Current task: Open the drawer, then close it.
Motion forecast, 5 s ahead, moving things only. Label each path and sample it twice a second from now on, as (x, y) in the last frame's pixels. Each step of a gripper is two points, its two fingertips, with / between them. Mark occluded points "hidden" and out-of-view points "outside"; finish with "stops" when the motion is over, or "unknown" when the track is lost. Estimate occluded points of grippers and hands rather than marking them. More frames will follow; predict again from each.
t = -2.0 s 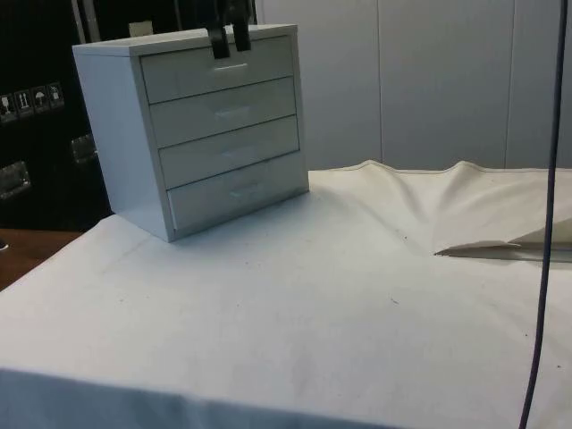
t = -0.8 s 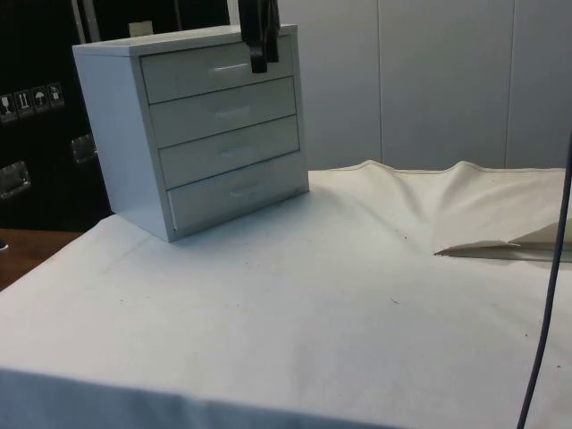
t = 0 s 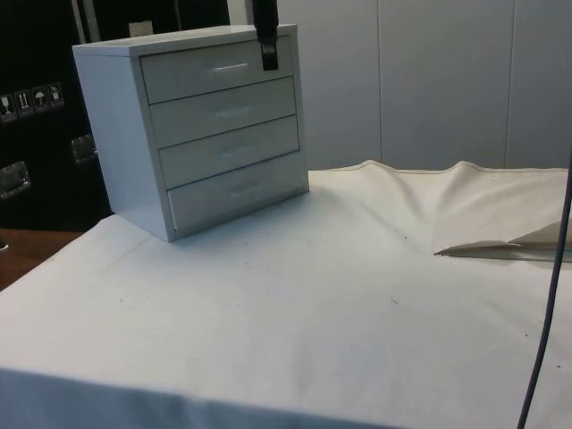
black two-finger gripper: (271, 69)/(270, 60) (273, 67)/(266, 59) (278, 66)/(263, 60) (281, 66)/(260, 60) (284, 64)/(256, 59) (282, 64)/(251, 57) (280, 66)/(247, 54) (278, 67)/(244, 53) (276, 67)/(243, 52) (271, 71)/(240, 54) (267, 76)/(237, 55)

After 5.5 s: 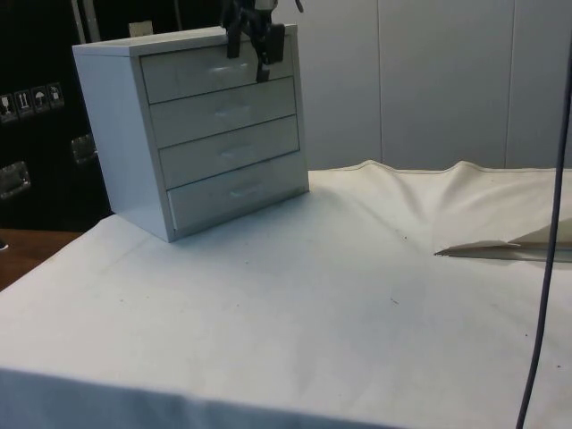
light gray drawer with handle: (220, 69) (220, 69) (220, 69) (220, 69) (222, 72) (223, 71) (226, 71) (232, 71) (237, 72) stops
black two-finger gripper: (262, 80)/(233, 57) (261, 86)/(233, 62) (261, 91)/(233, 66) (260, 91)/(233, 66) (244, 86)/(236, 80) (241, 83)/(238, 79) (248, 81)/(244, 78) (262, 81)/(257, 78) (275, 81)/(271, 79) (282, 82)/(278, 80) (285, 81)/(281, 79)

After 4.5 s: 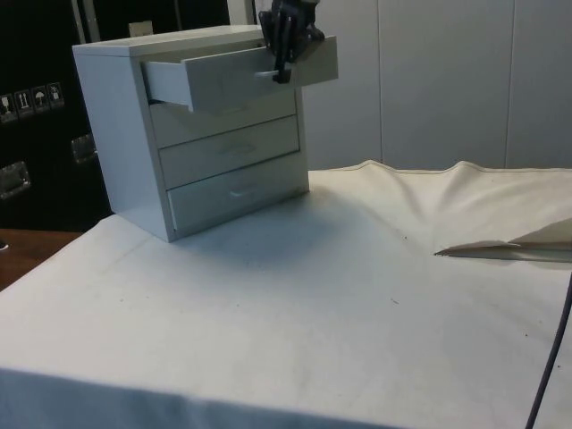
light gray drawer with handle: (240, 72) (241, 72) (242, 72) (243, 72) (245, 71) (248, 74) (250, 78) (251, 80) (251, 80) (248, 80) (247, 85)
black two-finger gripper: (282, 82)/(278, 80) (285, 81)/(281, 79) (286, 81)/(282, 79) (286, 80)/(282, 77) (292, 78)/(287, 74) (297, 82)/(292, 79) (301, 87)/(297, 84) (302, 94)/(298, 90) (304, 94)/(296, 87) (316, 98)/(290, 74) (325, 102)/(288, 68)

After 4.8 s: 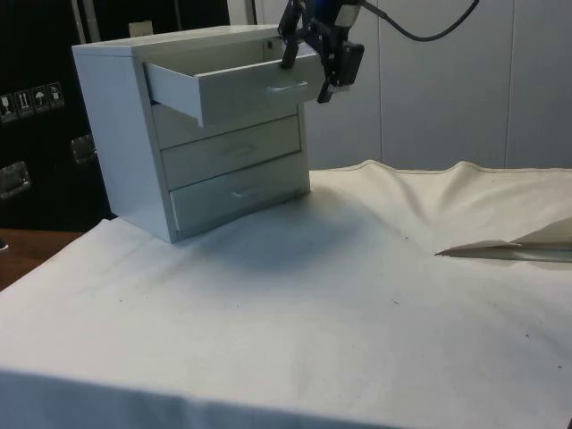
black two-finger gripper: (323, 101)/(286, 67) (328, 104)/(290, 70) (344, 107)/(305, 72) (357, 110)/(315, 75) (362, 113)/(319, 77) (363, 117)/(319, 81) (360, 128)/(319, 95) (347, 129)/(327, 113) (337, 126)/(333, 122) (334, 123)/(330, 120) (328, 119)/(325, 116)

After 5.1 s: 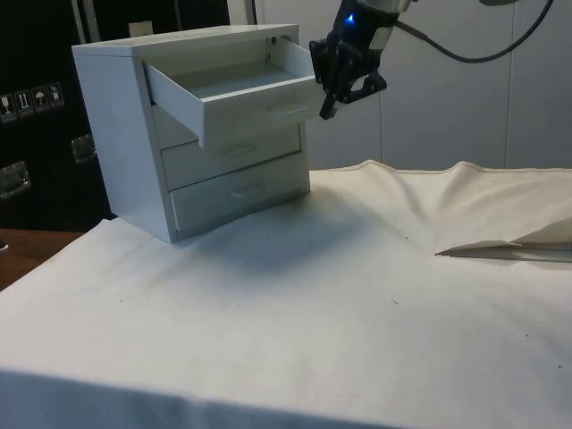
light gray drawer with handle: (248, 91) (248, 91) (248, 91) (248, 91) (248, 91) (248, 91) (248, 91) (247, 88) (242, 80) (240, 73) (237, 72)
black two-finger gripper: (327, 118)/(324, 115) (324, 116)/(322, 114) (322, 116)/(319, 113) (319, 115)/(316, 112) (317, 114)/(314, 111) (307, 109)/(304, 106) (293, 105)/(289, 102) (286, 98)/(282, 96) (276, 79)/(273, 76) (269, 70)/(266, 67) (263, 66)/(260, 63)

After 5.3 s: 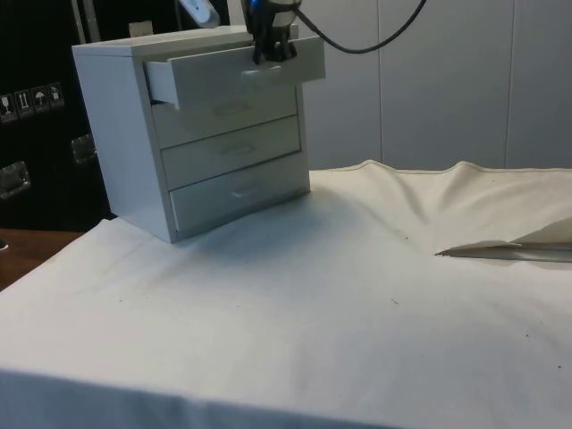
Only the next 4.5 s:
light gray drawer with handle: (235, 72) (232, 75) (231, 71) (229, 70) (226, 70) stops
black two-finger gripper: (259, 63)/(256, 61) (257, 71)/(254, 68) (252, 67)/(248, 64) (247, 65)/(243, 63) (243, 64)/(240, 62) (240, 66)/(237, 63) (238, 67)/(234, 64) (235, 68)/(232, 65) (232, 68)/(230, 65) (242, 64)/(239, 61)

